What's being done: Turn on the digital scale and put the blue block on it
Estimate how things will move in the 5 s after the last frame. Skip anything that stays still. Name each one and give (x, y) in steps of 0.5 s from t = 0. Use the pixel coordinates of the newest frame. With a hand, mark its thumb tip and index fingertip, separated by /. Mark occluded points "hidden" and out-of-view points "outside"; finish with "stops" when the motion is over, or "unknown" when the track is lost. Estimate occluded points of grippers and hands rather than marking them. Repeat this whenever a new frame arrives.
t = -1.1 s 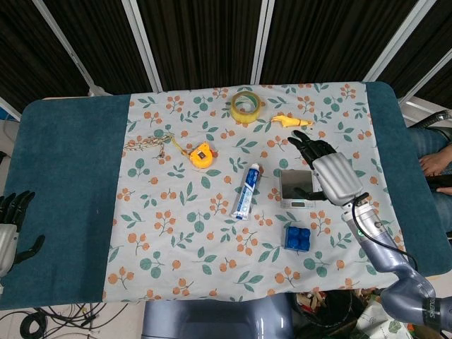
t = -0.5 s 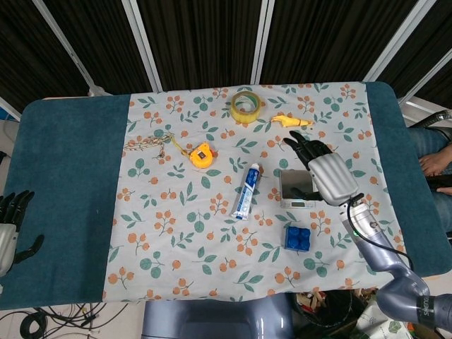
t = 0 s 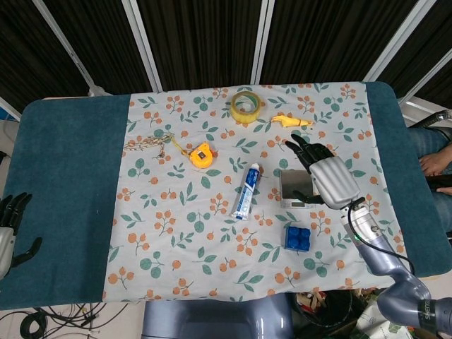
right robot hand: (292, 191)/(285, 143) (298, 202)/(285, 166) (298, 209)/(281, 193) (290, 214)/(274, 200) (295, 213)/(282, 200) (301, 214)/(290, 203) (299, 215)/(285, 203) stops

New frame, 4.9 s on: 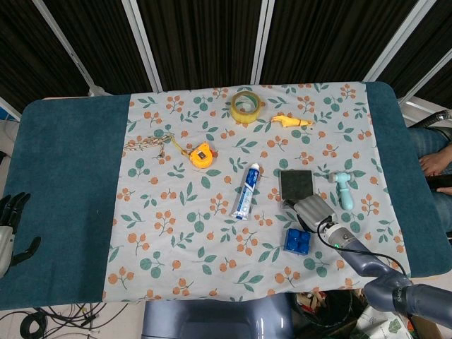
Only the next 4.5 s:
blue block: (297, 242) (297, 242) (297, 242) (297, 242) (297, 241) (297, 239) (292, 218) (293, 186) stops
right robot hand: (298, 215)/(284, 203) (296, 211)/(285, 199) (297, 222)/(285, 190) (299, 244)/(283, 200) (294, 254)/(281, 214) (294, 251)/(284, 220) (289, 231)/(280, 203) (290, 199)/(282, 172) (289, 199)/(282, 159) (290, 194)/(283, 148)

